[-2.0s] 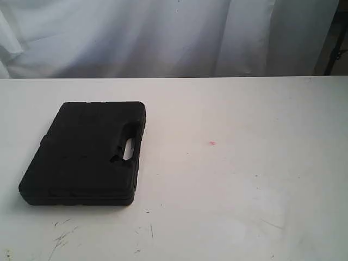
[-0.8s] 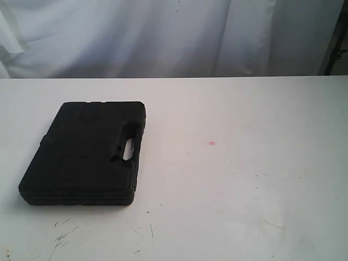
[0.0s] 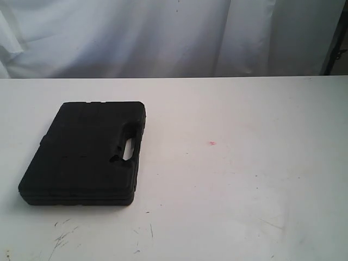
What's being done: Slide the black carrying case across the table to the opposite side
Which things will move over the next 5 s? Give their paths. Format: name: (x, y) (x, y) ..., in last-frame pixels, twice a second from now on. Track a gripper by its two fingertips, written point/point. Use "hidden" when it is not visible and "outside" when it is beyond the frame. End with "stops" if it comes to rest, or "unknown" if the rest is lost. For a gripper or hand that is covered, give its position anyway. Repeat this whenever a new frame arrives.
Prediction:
black carrying case: (86, 151) (86, 151) (86, 151) (86, 151) (86, 151) (86, 151) (86, 151) (86, 151) (86, 151) (101, 151) (116, 152)
robot's left gripper: outside outside (58, 85)/(58, 85) (102, 109)/(103, 109) (135, 124)/(139, 124) (138, 122)/(153, 122) (139, 129)/(158, 129) (138, 140)/(157, 139) (142, 142)/(148, 141) (153, 142)/(160, 141) (171, 144)/(178, 143)

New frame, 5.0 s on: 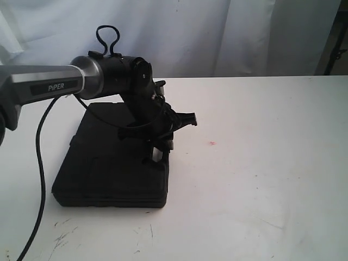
black carrying case: (116, 152) (135, 153) (155, 150) (165, 147) (169, 148) (173, 149) (176, 149) stops
robot's left gripper: (171, 144)/(178, 143) (189, 144)/(195, 142) (206, 142)/(213, 141) (217, 138)/(223, 136) (226, 139)/(232, 138) (226, 137)/(232, 136) (221, 136)/(241, 130) (205, 92)/(208, 92) (153, 68)/(153, 68) (116, 77)/(116, 77) (86, 84)/(86, 84)

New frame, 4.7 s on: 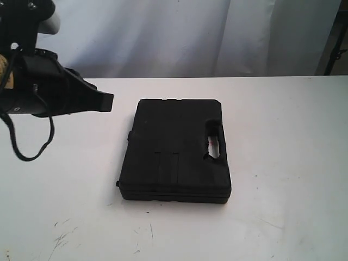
robot's left gripper: (99, 88)/(99, 88) (82, 80)/(82, 80) (56, 106)/(56, 106) outside outside outside outside outside stops

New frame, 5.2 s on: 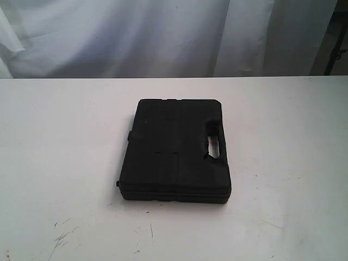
robot's right gripper: outside outside outside outside outside (346, 182)/(346, 182) (328, 145)/(328, 145) (266, 119)/(266, 119) (231, 130)/(231, 130) (217, 129)/(234, 130) (215, 139)/(231, 140)

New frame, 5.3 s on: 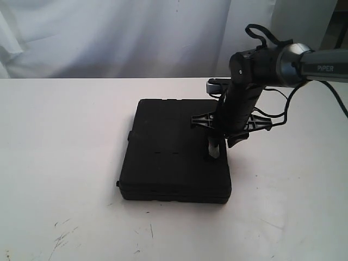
black carrying case: (176, 149) (176, 149) (176, 149) (183, 151) (215, 152) (256, 152) (270, 150) stops
robot's right gripper: (216, 140)/(230, 141) (216, 140)/(230, 141) (217, 140)/(229, 140) (223, 142)/(230, 142) (255, 142)/(263, 142) (296, 146)/(304, 146) (310, 143)/(318, 143) (310, 143)/(318, 142) (312, 98)/(326, 99) (340, 39)/(340, 39) outside

